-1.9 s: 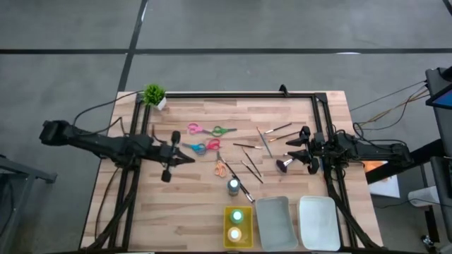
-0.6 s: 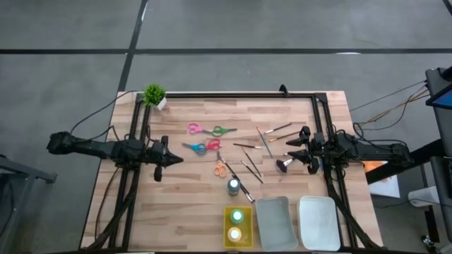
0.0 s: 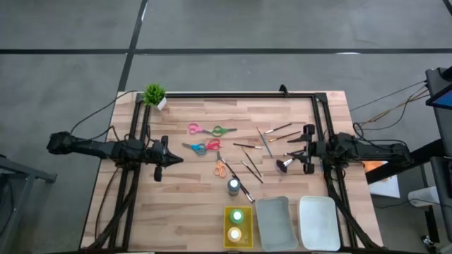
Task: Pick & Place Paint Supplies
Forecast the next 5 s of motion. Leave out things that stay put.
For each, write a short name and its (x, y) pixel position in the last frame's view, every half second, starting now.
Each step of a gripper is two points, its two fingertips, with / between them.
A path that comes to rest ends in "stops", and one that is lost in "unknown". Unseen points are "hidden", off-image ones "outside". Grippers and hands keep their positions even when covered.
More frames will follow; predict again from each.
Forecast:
robot's right gripper: (286, 153)/(286, 143) (288, 148)/(287, 139) (287, 149)/(285, 140) (260, 165)/(258, 154) (247, 177)/(243, 167) (239, 180)/(237, 169) (236, 187)/(233, 170) (232, 194)/(230, 177) (232, 194)/(231, 179) (232, 195)/(231, 180) (232, 193)/(231, 182)

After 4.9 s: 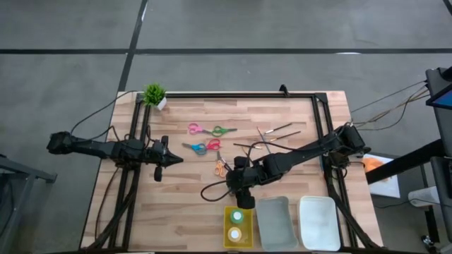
dark blue paint bottle: (234, 186) (234, 186) (234, 186) (243, 182) (256, 198) hidden hidden hidden hidden hidden hidden
robot's right gripper: (232, 193)/(231, 182) (232, 193)/(231, 182) (230, 191)/(230, 181) (240, 183)/(240, 172) (259, 202)/(261, 190) (253, 222)/(257, 211) (247, 233)/(251, 221) (245, 234)/(249, 222) (243, 232)/(246, 220) (243, 231)/(248, 217) (243, 231)/(248, 217)

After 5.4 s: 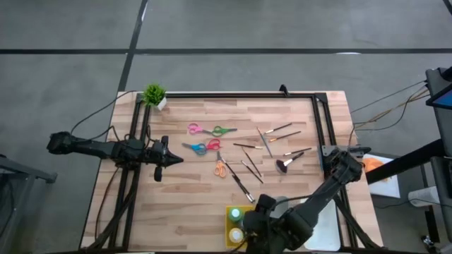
light blue paintbrush: (265, 143) (265, 143) (265, 143) (265, 143) (265, 143) (265, 143) (265, 143) (265, 143) (266, 142) (267, 141) (274, 148)
robot's right gripper: (245, 231)/(249, 216) (245, 198)/(251, 183) (236, 170)/(241, 157) (254, 140)/(261, 131) (265, 138)/(274, 132) (263, 146)/(272, 140) (264, 152)/(273, 147) (265, 151)/(270, 149) (268, 150)/(268, 150) (267, 147)/(267, 147) (271, 153)/(271, 153)

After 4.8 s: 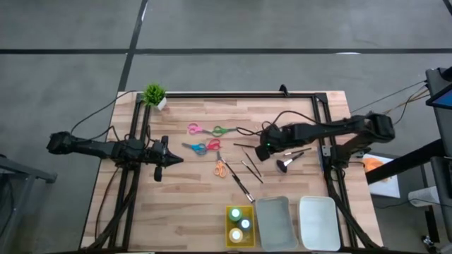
light blue paintbrush: (268, 140) (283, 159) (296, 181) (306, 210) (311, 220) (313, 217) (313, 218) (314, 221) (314, 222) hidden hidden
robot's right gripper: (267, 147)/(268, 147) (283, 166)/(284, 166) (302, 197)/(302, 197) (310, 227)/(311, 227) (320, 232)/(320, 232) (316, 227)/(317, 227) (314, 226)/(314, 226) (312, 227)/(316, 226) (311, 228)/(315, 226) (311, 203)/(315, 202) (316, 172)/(320, 172)

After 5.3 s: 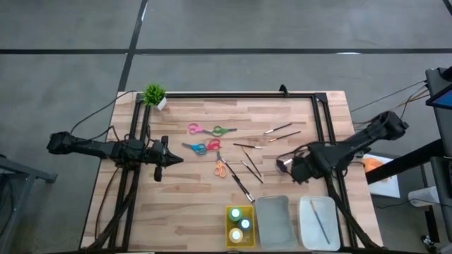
robot's right gripper: (316, 165)/(320, 164) (315, 167)/(318, 166) (318, 172)/(320, 168) (321, 170)/(323, 167) (323, 177)/(325, 174) (327, 180)/(328, 176) (316, 179)/(318, 176) (319, 179)/(322, 177) (328, 187)/(332, 186) (326, 185)/(330, 184) (311, 178)/(315, 177)

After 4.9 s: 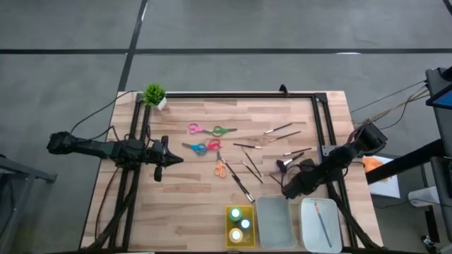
robot's right gripper: (316, 181)/(320, 180) (318, 179)/(322, 178) (321, 182)/(325, 182) (323, 183)/(327, 183) (314, 179)/(318, 179) (310, 176)/(314, 176) (318, 176)/(322, 176) (320, 177)/(324, 177) (317, 177)/(321, 177) (307, 180)/(311, 180) (308, 176)/(311, 176)

